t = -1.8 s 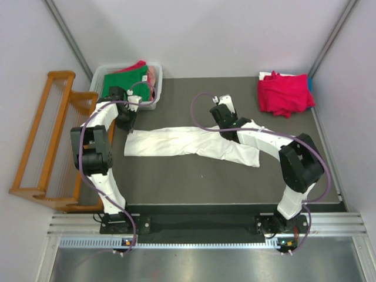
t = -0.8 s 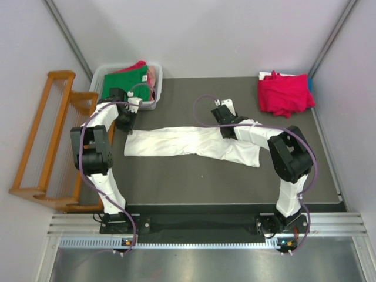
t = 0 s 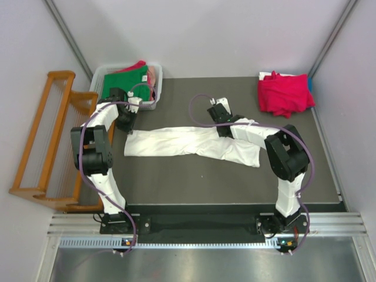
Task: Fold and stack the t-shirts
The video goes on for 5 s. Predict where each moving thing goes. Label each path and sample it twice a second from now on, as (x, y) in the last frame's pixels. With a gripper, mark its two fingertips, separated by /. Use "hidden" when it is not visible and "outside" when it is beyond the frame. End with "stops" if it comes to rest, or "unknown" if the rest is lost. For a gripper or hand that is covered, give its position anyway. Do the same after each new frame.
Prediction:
white t-shirt with black print: (199, 143) (199, 143) (199, 142) (198, 141) (196, 139) (197, 144) (198, 157) stops
robot's left gripper: (131, 133)/(132, 134) (131, 134)/(132, 134) (132, 135)/(132, 135) (131, 134)/(131, 134) (122, 120)/(122, 120) (117, 136)/(117, 136) (117, 139)/(117, 139) (120, 140)/(120, 140) (123, 136)/(123, 136) (125, 151)/(125, 151) (126, 149)/(126, 149)
robot's right gripper: (225, 131)/(230, 129) (227, 128)/(227, 128) (230, 128)/(230, 128) (227, 125)/(227, 125) (234, 131)/(234, 131) (238, 160)/(238, 160) (226, 187)/(226, 187) (246, 152)/(246, 152) (236, 141)/(236, 141) (236, 135)/(236, 135) (233, 137)/(233, 137)

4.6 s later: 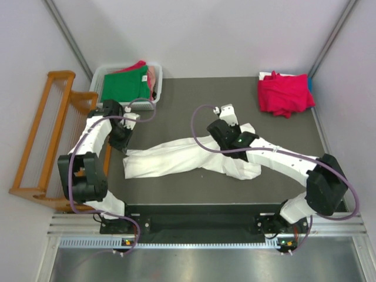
white t-shirt with black print: (199, 156) (199, 156) (195, 149) (192, 143) (196, 146) (201, 159) stops
robot's left gripper: (125, 153)/(125, 153) (127, 149)/(127, 149) (121, 120)/(121, 120) (120, 118)/(120, 118) (113, 106)/(113, 106) (94, 124)/(105, 133) (114, 134)/(119, 136) (117, 131)/(120, 133) (121, 141)/(125, 143) (131, 143)/(132, 144) (129, 150)/(131, 151)
robot's right gripper: (236, 134)/(236, 134) (233, 137)/(233, 137) (243, 129)/(243, 129) (245, 131)/(245, 131) (237, 158)/(237, 158) (232, 189)/(245, 184) (235, 156)/(244, 154) (231, 142)/(237, 141) (230, 137)/(235, 137) (229, 137)/(234, 137) (233, 136)/(238, 136)

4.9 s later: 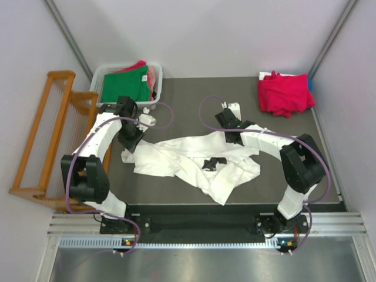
white t-shirt with black print: (201, 160) (201, 160) (201, 160) (201, 160) (201, 160) (201, 159) (201, 159) (201, 159) (201, 158) (206, 155) (212, 152)
robot's left gripper: (131, 151)/(133, 153) (135, 134)/(136, 134) (134, 151)/(135, 151) (135, 157)/(135, 158) (136, 153)/(136, 153) (136, 148)/(136, 148) (135, 147)/(135, 147) (136, 149)/(136, 149) (137, 140)/(137, 141) stops
robot's right gripper: (233, 137)/(237, 136) (232, 137)/(237, 136) (232, 137)/(237, 136) (232, 136)/(237, 136) (232, 134)/(236, 133) (232, 134)/(236, 134) (231, 140)/(235, 139) (236, 138)/(239, 137) (236, 136)/(240, 135) (250, 131)/(253, 132) (254, 132)/(258, 132)

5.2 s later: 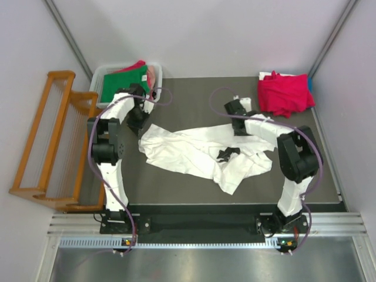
robot's left gripper: (138, 136)/(138, 136) (134, 152)/(135, 152) (134, 165)/(134, 166) (133, 148)/(142, 156) (140, 163)/(147, 169) (146, 160)/(152, 166) (150, 163)/(150, 163) (148, 157)/(149, 158) (131, 171)/(131, 171) (132, 162)/(133, 165) (149, 144)/(152, 147)
robot's right gripper: (242, 133)/(249, 132) (238, 139)/(245, 138) (235, 145)/(242, 144) (232, 145)/(240, 144) stops

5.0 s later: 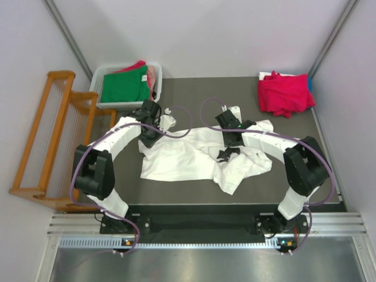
robot's left gripper: (149, 144)/(151, 147) (151, 147)/(156, 152) (153, 154)/(157, 159) (147, 171)/(149, 177) (143, 163)/(147, 173) (142, 166)/(146, 175) (145, 167)/(151, 177) (151, 131)/(160, 141) stops
robot's right gripper: (231, 142)/(240, 141) (230, 141)/(239, 140) (230, 141)/(239, 140) (232, 139)/(241, 138) (232, 139)/(241, 138) (231, 137)/(240, 136) (224, 133)/(233, 132) (220, 131)/(228, 130) (221, 133)/(229, 132) (222, 134)/(230, 133) (226, 125)/(233, 125)

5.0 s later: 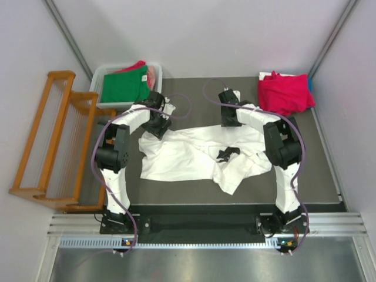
robot's left gripper: (150, 132)/(159, 139) (150, 132)/(159, 139) (147, 127)/(157, 135) (143, 126)/(154, 133) (150, 134)/(160, 142) (138, 148)/(148, 157) (143, 134)/(154, 142) (138, 118)/(149, 123) (146, 118)/(157, 123) (148, 118)/(155, 121) (148, 122)/(157, 126)
robot's right gripper: (226, 125)/(233, 125) (225, 121)/(232, 122) (229, 121)/(236, 122) (226, 117)/(234, 116) (228, 131)/(236, 131) (229, 134)/(236, 133) (227, 135)/(235, 134) (226, 136)/(234, 135) stops

